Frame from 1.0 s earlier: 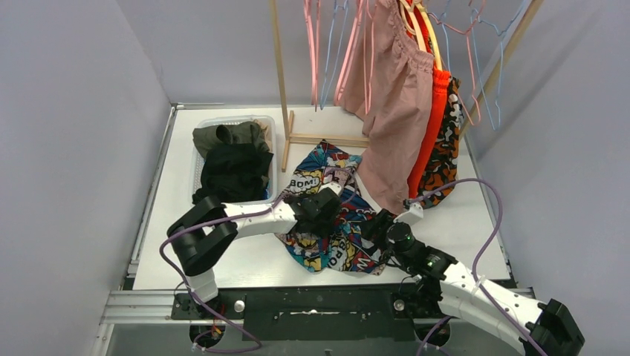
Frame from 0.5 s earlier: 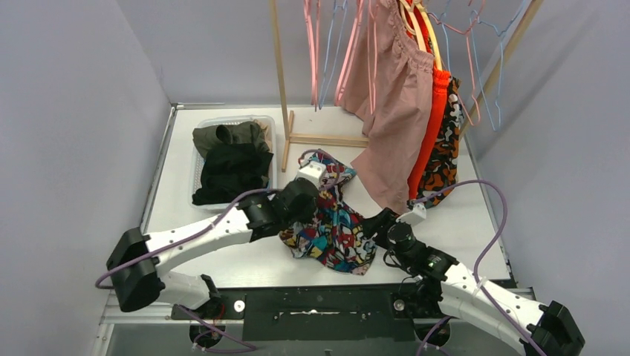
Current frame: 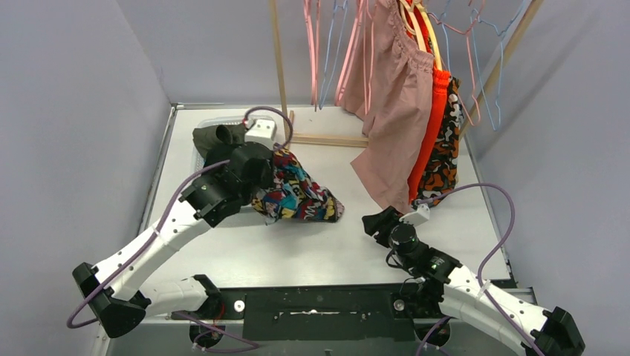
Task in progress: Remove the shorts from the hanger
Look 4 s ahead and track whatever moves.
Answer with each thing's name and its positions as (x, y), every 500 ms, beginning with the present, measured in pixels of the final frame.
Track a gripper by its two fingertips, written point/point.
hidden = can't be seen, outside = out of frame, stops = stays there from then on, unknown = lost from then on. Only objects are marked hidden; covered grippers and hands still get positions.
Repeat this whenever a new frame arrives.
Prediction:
colorful comic-print shorts: (291, 190) (254, 146) (247, 151) (243, 158) stops
robot's left gripper: (269, 166)/(270, 166) (222, 114)/(224, 114) (207, 120)/(209, 120) (215, 151)/(216, 150) (228, 169)/(230, 169) (216, 166)/(231, 164) (206, 164)/(224, 160) (224, 166)/(239, 163) (211, 150)/(234, 145)
robot's right gripper: (366, 218)/(377, 224) (365, 220)/(378, 226) (365, 219)/(377, 224) (364, 218)/(377, 224) (368, 213)/(381, 219) (392, 183)/(412, 188) (400, 179)/(429, 182) (412, 176)/(438, 183) (447, 156)/(473, 168)

